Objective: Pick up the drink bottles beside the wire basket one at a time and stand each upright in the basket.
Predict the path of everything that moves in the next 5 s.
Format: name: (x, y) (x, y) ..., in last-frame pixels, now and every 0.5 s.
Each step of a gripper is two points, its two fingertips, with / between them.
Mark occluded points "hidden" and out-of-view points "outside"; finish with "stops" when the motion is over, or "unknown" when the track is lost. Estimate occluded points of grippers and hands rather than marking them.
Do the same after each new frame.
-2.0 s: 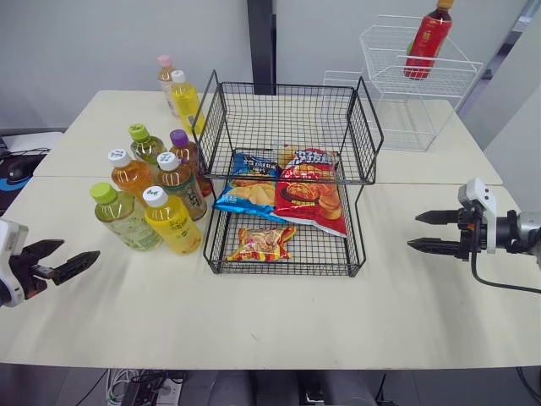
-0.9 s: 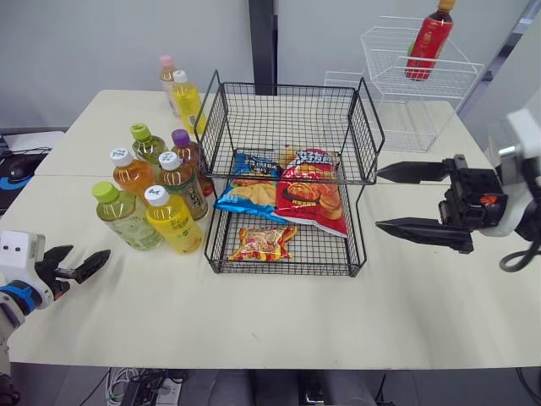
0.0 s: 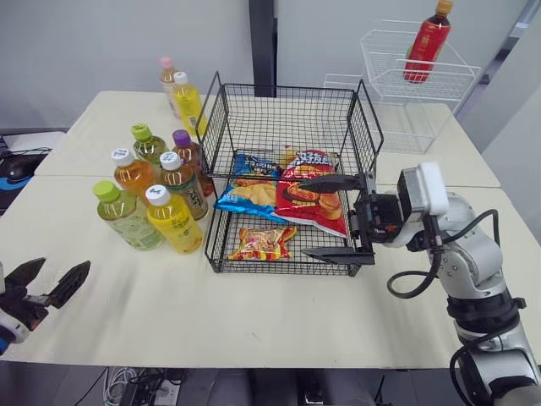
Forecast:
pale green drink bottle with green cap: (130, 218) (130, 218) (134, 217) (122, 215) (105, 214) (109, 200) (199, 133) (288, 66) (321, 85) (333, 91) (323, 91)
left gripper: (46, 258)/(90, 261) (35, 241)/(89, 244) (90, 192)/(135, 199) (92, 177)/(129, 185) (79, 170)/(109, 179) (90, 149)/(113, 158) (193, 75)/(211, 79) (296, 0)/(310, 0) (329, 27)/(346, 39) (338, 36)/(363, 61) (267, 10)/(302, 30)
right gripper: (298, 186)/(300, 251) (290, 188)/(298, 252) (294, 175)/(296, 238) (297, 173)/(295, 235) (299, 173)/(295, 235) (306, 170)/(297, 229) (338, 151)/(311, 200) (369, 133)/(325, 171) (377, 133)/(328, 167) (382, 132)/(330, 164) (356, 133)/(311, 172)

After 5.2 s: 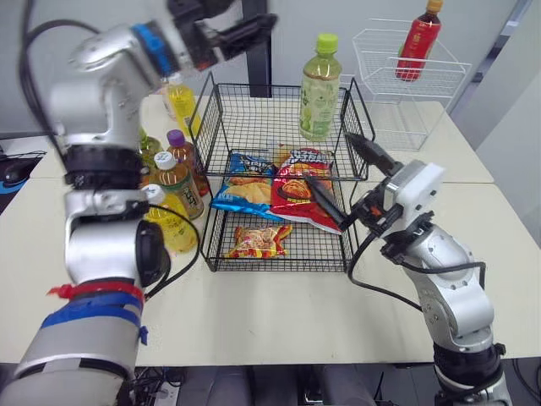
pale green drink bottle with green cap: (320, 90) (322, 92) (325, 93) (329, 94) (333, 94) (335, 95) (337, 94) (345, 91) (337, 90) (329, 89) (324, 89)
orange drink bottle with white cap: (135, 184) (137, 184) (139, 183) (143, 183) (146, 182) (148, 182) (138, 164) (115, 90) (199, 87) (283, 85) (285, 86)
green tea bottle with green cap: (150, 158) (151, 158) (153, 158) (157, 158) (160, 157) (162, 157) (163, 156) (168, 151) hidden hidden (149, 156)
yellow drink bottle with white cap: (170, 221) (172, 220) (174, 219) (177, 219) (180, 219) (182, 219) (183, 218) (187, 216) (181, 218) (175, 220) (172, 220)
amber tea bottle with green label and white cap: (179, 187) (181, 186) (184, 186) (187, 186) (190, 186) (192, 186) (193, 185) (197, 182) (190, 184) (184, 186) (182, 186)
brown tea bottle with purple cap: (188, 164) (190, 164) (193, 164) (196, 164) (199, 164) (201, 164) (202, 163) (206, 159) (200, 161) (194, 163) (191, 163)
left gripper: (239, 0)/(277, 18) (107, 132)/(153, 138) (41, 202)/(90, 202) (75, 180)/(119, 182) (109, 159)/(149, 162) (130, 146)/(162, 150) (121, 123)/(142, 127) (95, 28)/(115, 37) (191, 27)/(211, 37) (287, 27)/(307, 38) (227, 5)/(255, 20)
right gripper: (345, 133)/(303, 175) (300, 169)/(284, 220) (276, 189)/(273, 244) (283, 182)/(275, 236) (290, 176)/(277, 227) (296, 171)/(278, 221) (303, 163)/(280, 212) (320, 136)/(288, 185) (338, 130)/(299, 172) (356, 123)/(309, 159) (346, 128)/(303, 167)

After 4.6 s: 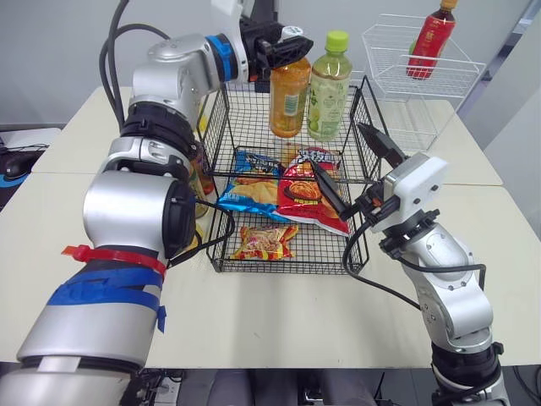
green tea bottle with green cap: hidden (149, 156) (151, 156) (156, 155) (161, 154) (162, 154) (161, 155) (131, 118) (102, 80) (199, 0) (222, 56)
left gripper: (289, 26)/(314, 43) (211, 0)/(241, 14) (17, 131)/(68, 134) (49, 134)/(96, 136) (80, 137)/(124, 139) (112, 135)/(152, 136) (145, 130)/(180, 130) (111, 80)/(138, 82) (78, 30)/(96, 35) (173, 0)/(194, 0) (220, 0)/(236, 0)
right gripper: (358, 124)/(310, 159) (343, 129)/(301, 169) (279, 152)/(264, 207) (277, 155)/(261, 209) (275, 157)/(257, 211) (279, 156)/(259, 209) (288, 152)/(265, 203) (299, 141)/(271, 190) (309, 130)/(278, 178) (335, 129)/(298, 173) (337, 128)/(298, 171)

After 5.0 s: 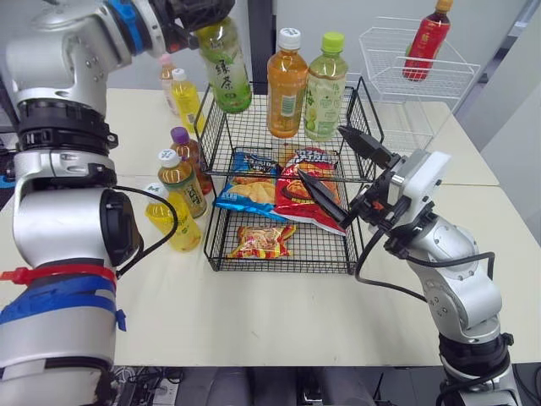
orange drink bottle with white cap: (287, 86) (282, 88) (278, 90) (284, 92) (290, 94) (292, 94) (294, 92) stops
green tea bottle with green cap: (222, 56) (232, 69) (241, 83) (247, 84) (254, 86) (255, 86) (258, 85) stops
yellow drink bottle with white cap: (172, 218) (170, 219) (168, 221) (174, 220) (179, 220) (180, 220) (182, 219) (182, 219) (167, 217) (151, 215) (113, 185)
brown tea bottle with purple cap: (192, 162) (189, 163) (186, 164) (192, 164) (198, 164) (199, 164) (201, 163) stops
left gripper: (220, 0)/(236, 0) (172, 0)/(199, 6) (123, 0)/(161, 13) (90, 123)/(134, 132) (56, 246)/(106, 251) (78, 229)/(128, 239) (146, 191)/(188, 205) (162, 182)/(200, 199) (148, 178)/(178, 191) (133, 174)/(156, 184) (88, 133)/(107, 139)
right gripper: (337, 128)/(298, 171) (328, 132)/(291, 178) (319, 137)/(285, 184) (294, 164)/(277, 215) (270, 190)/(269, 245) (270, 190)/(270, 246) (272, 186)/(267, 241) (277, 189)/(272, 243) (278, 186)/(270, 240) (279, 183)/(269, 237) (281, 171)/(267, 225)

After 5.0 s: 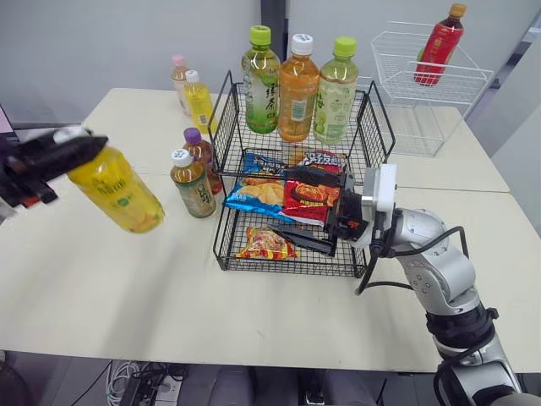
pale green drink bottle with green cap: (336, 93) (341, 91) (336, 90) (334, 90) (328, 91) (325, 95) (332, 97) stops
orange drink bottle with white cap: (298, 90) (302, 90) (296, 89) (293, 88) (288, 89) (286, 93) (295, 94) stops
green tea bottle with green cap: (261, 82) (265, 80) (260, 80) (257, 80) (252, 82) (250, 85) (260, 86) stops
yellow drink bottle with white cap: (113, 185) (155, 59) (260, 92) (330, 113) (334, 114) (331, 115) (338, 117) stops
left gripper: (88, 133)/(107, 139) (114, 0)/(139, 0) (249, 32)/(270, 45) (338, 40)/(358, 68) (293, 48)/(321, 80) (165, 143)/(206, 161) (108, 219)/(157, 229) (136, 190)/(180, 202) (164, 161)/(202, 175) (181, 151)/(215, 165) (182, 151)/(201, 156)
right gripper: (281, 171)/(267, 225) (314, 134)/(283, 181) (346, 137)/(306, 178) (367, 142)/(322, 178) (351, 152)/(312, 191) (304, 167)/(281, 217) (276, 172)/(264, 226) (287, 166)/(270, 217) (298, 159)/(276, 208) (304, 155)/(279, 202) (303, 155)/(278, 202)

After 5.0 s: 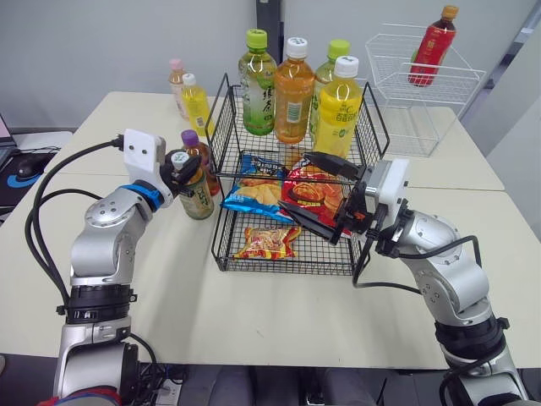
amber tea bottle with green label and white cap: (192, 186) (142, 162) (197, 142) (253, 121) (286, 109) (287, 110) (289, 112) (297, 114) stops
left gripper: (182, 151)/(201, 156) (128, 118)/(148, 124) (191, 91)/(211, 102) (254, 65)/(275, 79) (288, 37)/(311, 57) (212, 47)/(248, 71) (72, 133)/(124, 146) (78, 191)/(129, 195) (132, 145)/(174, 153) (179, 128)/(213, 138) (188, 127)/(209, 133)
right gripper: (303, 155)/(278, 202) (303, 148)/(276, 195) (320, 141)/(286, 185) (336, 134)/(296, 175) (343, 132)/(301, 172) (320, 147)/(287, 191) (277, 169)/(261, 221) (270, 164)/(256, 214) (285, 150)/(264, 196) (301, 144)/(274, 189) (304, 144)/(276, 190)

